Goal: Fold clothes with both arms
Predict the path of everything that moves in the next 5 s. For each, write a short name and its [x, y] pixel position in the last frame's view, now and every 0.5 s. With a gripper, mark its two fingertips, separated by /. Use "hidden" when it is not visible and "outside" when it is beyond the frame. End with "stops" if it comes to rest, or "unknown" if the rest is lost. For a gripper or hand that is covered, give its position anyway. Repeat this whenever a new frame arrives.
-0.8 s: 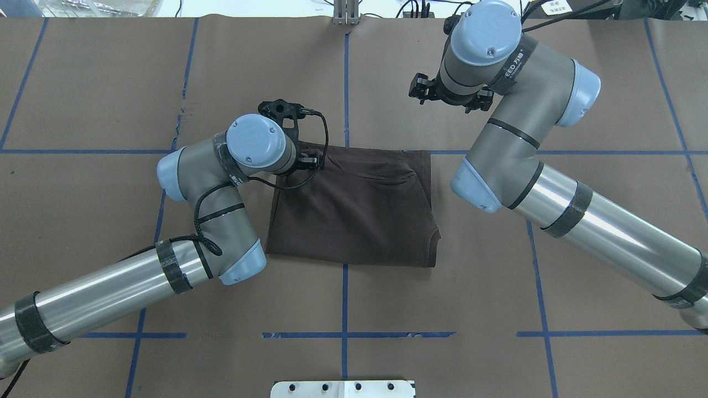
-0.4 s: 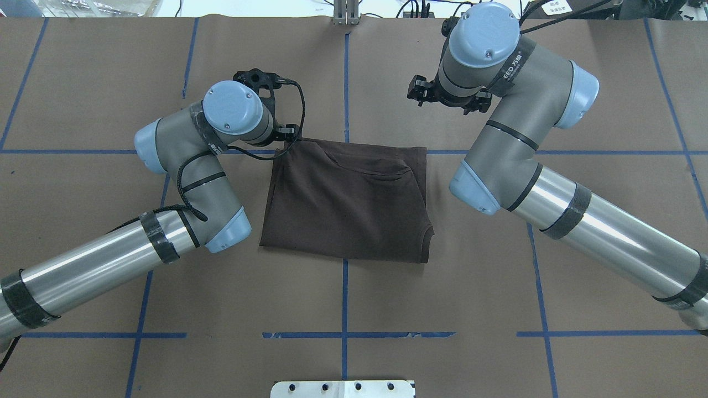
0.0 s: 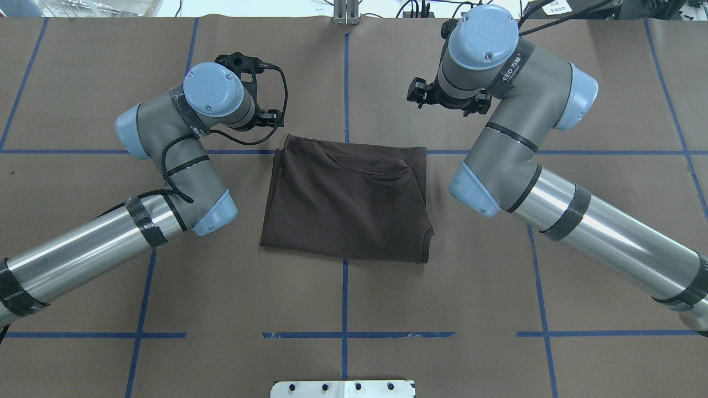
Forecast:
robot's left gripper: [234, 120]/[272, 123] [209, 115]/[251, 123] [100, 117]/[146, 135] outside/[1, 141] outside outside outside outside stops
robot's right gripper: [422, 105]/[463, 113] [455, 108]/[498, 110] [599, 112]/[643, 102] outside outside outside stops

